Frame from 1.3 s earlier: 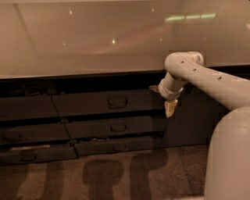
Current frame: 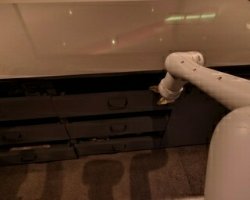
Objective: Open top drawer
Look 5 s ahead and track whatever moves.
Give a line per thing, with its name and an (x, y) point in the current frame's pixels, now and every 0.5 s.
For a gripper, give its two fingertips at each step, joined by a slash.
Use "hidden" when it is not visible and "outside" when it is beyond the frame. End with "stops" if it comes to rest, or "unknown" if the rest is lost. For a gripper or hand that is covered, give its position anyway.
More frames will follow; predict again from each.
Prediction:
dark gray drawer: (114, 88) (114, 89) (114, 90) (114, 92) (114, 93) (115, 98) (115, 99) stops
robot gripper: (149, 88)/(157, 104) (150, 89)/(157, 104) (150, 91)/(158, 104) (151, 92)/(158, 104) (151, 93)/(158, 104) (159, 101)/(164, 110) (161, 103)/(166, 112) (161, 103)/(166, 112) (161, 104)/(166, 113) stops

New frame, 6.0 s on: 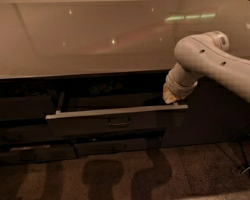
dark gray drawer: (115, 101) (115, 101) (115, 101) (115, 101) (115, 104) (116, 107) (116, 108) (116, 108) (117, 114) (117, 122) (118, 128)
green chip bag: (106, 84) (106, 84) (106, 84) (106, 84) (106, 87) (106, 90) (106, 90) (106, 90) (106, 96) (105, 104) (105, 109)
robot gripper: (164, 100)/(167, 103) (165, 100)/(167, 104) (164, 101)/(166, 105) (162, 101)/(163, 104) (160, 103)/(162, 106) (159, 106)/(161, 109) (159, 106)/(162, 109) (159, 107)/(162, 109) (158, 104)/(167, 118) (156, 101)/(174, 132) (155, 100)/(176, 137)

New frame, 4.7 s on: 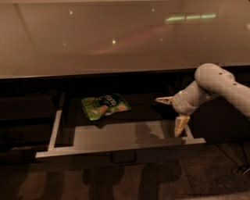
dark gray drawer: (118, 125) (118, 128) (118, 128) (118, 131) (118, 134) (119, 137) (119, 138) (119, 139) (119, 141) (119, 142) (120, 144)
green chip bag: (105, 106) (105, 109) (105, 109) (105, 112) (105, 114) (105, 117) (106, 118) (106, 119) (105, 121) (105, 122) (105, 124)
robot gripper: (155, 100)/(177, 136) (155, 101)/(176, 137) (155, 101)/(177, 137) (158, 106)/(179, 144) (160, 111)/(181, 150) (162, 116)/(183, 155) (162, 116)/(184, 158) (162, 118)/(184, 159) (162, 120)/(185, 162) (163, 122)/(186, 165) (162, 123)/(187, 167)

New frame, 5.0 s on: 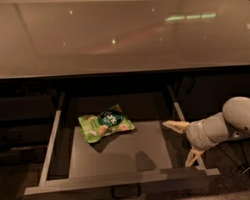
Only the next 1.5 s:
robot gripper: (162, 123)/(187, 167) (163, 124)/(187, 167) (163, 125)/(187, 169) (160, 119)/(184, 164)

